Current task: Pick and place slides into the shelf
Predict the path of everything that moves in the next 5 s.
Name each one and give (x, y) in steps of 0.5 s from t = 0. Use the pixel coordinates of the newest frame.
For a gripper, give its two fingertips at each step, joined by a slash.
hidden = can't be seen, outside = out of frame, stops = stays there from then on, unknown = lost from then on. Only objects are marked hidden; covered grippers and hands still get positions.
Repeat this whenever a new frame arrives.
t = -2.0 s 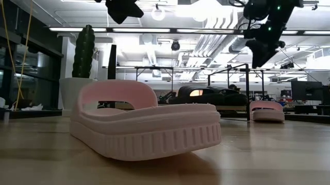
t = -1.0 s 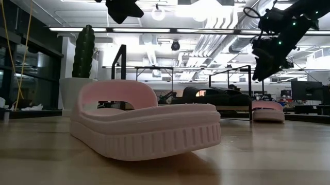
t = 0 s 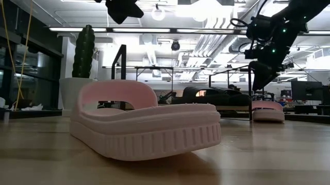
robot's right gripper: (254, 91)/(258, 90) (253, 90)/(257, 88) (254, 88)/(258, 86) (255, 89)/(259, 86) (255, 76)/(259, 75) (258, 63)/(263, 63) (267, 42)/(273, 44) (268, 45)/(273, 48) (269, 42)/(274, 45) (254, 20)/(257, 23) (238, 21)/(241, 25)

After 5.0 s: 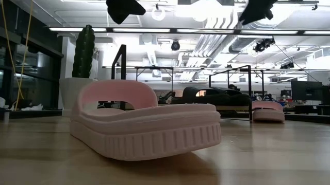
robot's right gripper: (238, 21)/(241, 25) (232, 30)/(236, 32) (238, 51)/(244, 53) (246, 61)/(252, 62) (248, 68)/(254, 69) (246, 74)/(252, 75) (251, 79)/(258, 80) (252, 78)/(258, 79) (246, 60)/(251, 62) (259, 45)/(263, 44) (267, 67)/(271, 65)

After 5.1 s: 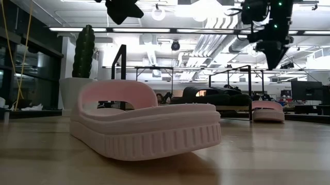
robot's right gripper: (271, 70)/(274, 68) (271, 86)/(273, 83) (266, 86)/(267, 84) (265, 86)/(266, 84) (268, 94)/(269, 91) (270, 96)/(271, 92) (270, 87)/(272, 83) (278, 96)/(281, 91) (279, 104)/(281, 100) stops

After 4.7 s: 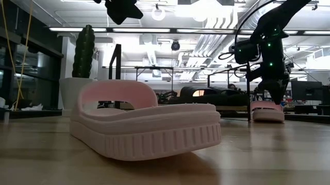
pink slide sandal: (267, 112) (267, 112) (267, 112) (266, 112) (267, 111) (271, 107) (271, 99) (270, 90) (265, 71) (259, 52) (247, 41)
robot's left gripper: (142, 16)/(137, 5) (143, 15)/(138, 4) (143, 15)/(138, 4) (144, 15)/(139, 4) (144, 14)/(139, 3) (144, 14)/(139, 3) (144, 14)/(139, 4) (144, 15)/(139, 4) (144, 15)/(139, 4) (144, 17)/(140, 7) outside
robot's right gripper: (278, 104)/(280, 100) (278, 105)/(280, 102) (276, 115)/(279, 111) (269, 116)/(273, 112) (270, 114)/(271, 113) (274, 110)/(274, 110) (270, 102)/(270, 102) (267, 94)/(267, 94) (265, 76)/(265, 76) (258, 58)/(258, 58) (244, 47)/(244, 47)

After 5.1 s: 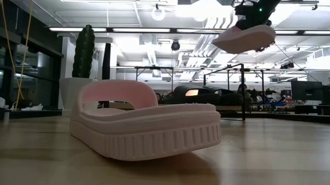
pink slide sandal: (244, 40) (230, 44) (220, 46) (215, 43) (201, 50) (191, 56) (184, 59) (173, 64) (163, 71) (162, 76) (162, 81)
robot's right gripper: (241, 45)/(241, 45) (226, 49)/(226, 49) (217, 52)/(217, 52) (213, 47)/(213, 47) (199, 53)/(199, 53) (191, 60)/(191, 60) (183, 64)/(183, 64) (173, 67)/(173, 67) (161, 73)/(161, 73) (163, 79)/(163, 79) (163, 81)/(163, 81)

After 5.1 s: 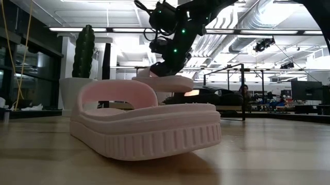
pink slide sandal: (162, 81) (164, 82) (168, 86) (174, 89) (176, 92) (175, 93) (172, 95) stops
black metal and wood shelf: (174, 91) (174, 91) (177, 91) (181, 91) stops
black slide sandal: (204, 97) (204, 97) (207, 97) (212, 97) stops
robot's right gripper: (164, 81)/(164, 81) (165, 84)/(165, 84) (171, 90)/(171, 90) (174, 94)/(175, 94) (175, 98)/(178, 95) (174, 97)/(177, 94) (173, 87)/(176, 85) (181, 89)/(182, 87) (176, 86)/(177, 84) (165, 75)/(166, 74) (147, 46)/(150, 48)

